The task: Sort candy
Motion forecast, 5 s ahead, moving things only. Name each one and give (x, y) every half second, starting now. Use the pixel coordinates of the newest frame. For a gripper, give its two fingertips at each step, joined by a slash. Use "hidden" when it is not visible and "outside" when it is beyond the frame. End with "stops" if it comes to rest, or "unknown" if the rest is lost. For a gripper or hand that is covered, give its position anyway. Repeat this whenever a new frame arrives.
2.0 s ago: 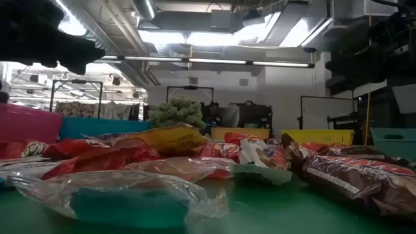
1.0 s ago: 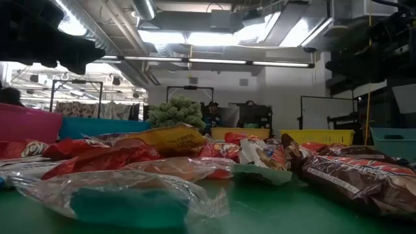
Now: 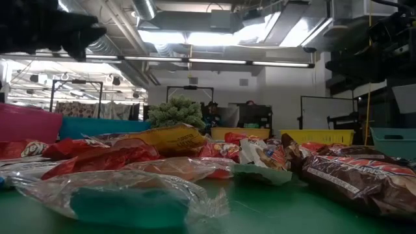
small red candy bar: hidden hidden hidden hidden hidden hidden hidden (134, 119) (127, 96) (120, 99) hidden
robot's left gripper: (105, 26)/(97, 17) (127, 46)/(121, 39) (134, 84)/(129, 81) (126, 119)/(123, 119) (116, 142)/(111, 143) (118, 145)/(114, 145) (117, 144)/(117, 144) (127, 114)/(127, 114) (111, 99)/(111, 99) (108, 101)/(108, 101) (112, 100)/(115, 99)

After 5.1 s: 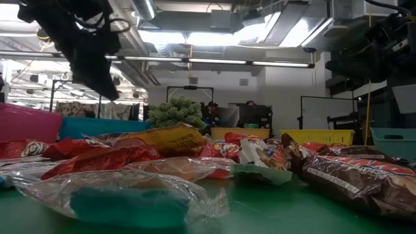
orange-brown candy packet: hidden hidden hidden hidden hidden hidden hidden (146, 103) (107, 64) (29, 72) (9, 84)
robot's left gripper: (116, 98)/(120, 96) (138, 86)/(140, 79) (125, 125)/(129, 118) (114, 130)/(126, 121) (121, 129)/(134, 120) (126, 156)/(139, 147) (130, 157)/(139, 151) (145, 138)/(151, 132) (110, 71)/(114, 61) (29, 61)/(34, 51) outside

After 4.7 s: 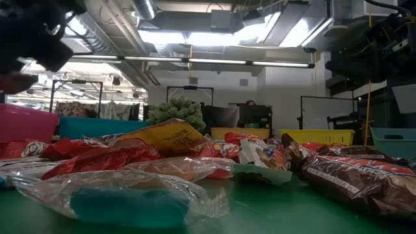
robot's left gripper: outside outside outside (76, 65)/(88, 43) (116, 69)/(116, 44) (77, 90)/(79, 63) (82, 90)/(81, 74) (54, 121)/(55, 114) (60, 128)/(62, 123) (52, 150)/(53, 151) (53, 150)/(53, 151)

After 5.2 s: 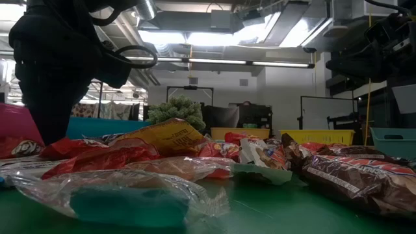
red KitKat bar: (23, 148) (57, 110) (105, 83) (112, 90) hidden hidden hidden hidden hidden hidden hidden
robot's left gripper: (53, 150)/(53, 151) (77, 124)/(77, 123) (129, 78)/(129, 78) (124, 91)/(124, 92) (119, 96)/(120, 98) (148, 95)/(151, 96) (172, 85)/(175, 85) (177, 77)/(179, 75) (178, 74)/(180, 72) (181, 72)/(183, 71) (182, 72)/(183, 70)
robot's right gripper: (327, 67)/(327, 67) (327, 67)/(327, 67) (327, 67)/(327, 67) (327, 67)/(327, 67) (331, 52)/(324, 60) (329, 24)/(320, 37) (281, 67)/(280, 72) (249, 112)/(250, 111) (247, 135)/(248, 130) (248, 136)/(248, 134) (249, 146)/(249, 144)

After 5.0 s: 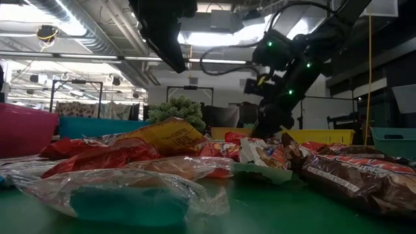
robot's left gripper: (182, 72)/(183, 70) (182, 72)/(184, 70) (182, 72)/(184, 70) (185, 71)/(187, 69) (185, 70)/(188, 68) (187, 69)/(189, 67) (187, 69)/(188, 67) (190, 76)/(191, 73) (189, 118)/(188, 120) (189, 131)/(188, 134) (188, 144)/(187, 148)
robot's right gripper: (249, 146)/(249, 144) (249, 153)/(249, 153) (247, 144)/(247, 144) (243, 117)/(243, 117) (262, 108)/(262, 108) (309, 97)/(309, 97) (324, 103)/(321, 102) stops

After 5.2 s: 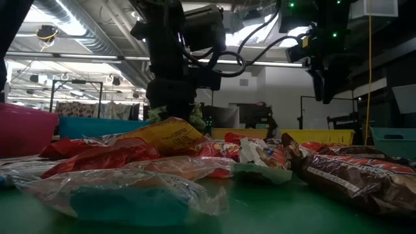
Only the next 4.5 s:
yellow candy pouch: hidden hidden (211, 107) (229, 68) (233, 49) (233, 45) (234, 44) (235, 44) (247, 63) (282, 89)
robot's left gripper: (188, 145)/(188, 147) (198, 127)/(198, 127) (221, 103)/(221, 103) (239, 63)/(239, 63) (243, 41)/(243, 41) (245, 39)/(245, 39) (246, 37)/(246, 37) (245, 37)/(247, 37) (243, 36)/(248, 37) (195, 62)/(198, 64)
robot's right gripper: (325, 104)/(319, 101) (320, 103)/(314, 103) (278, 74)/(273, 84) (268, 59)/(261, 72) (244, 47)/(241, 60) (238, 44)/(236, 55) (237, 51)/(236, 52) (238, 55)/(238, 55) (250, 75)/(250, 75) (292, 101)/(292, 101)

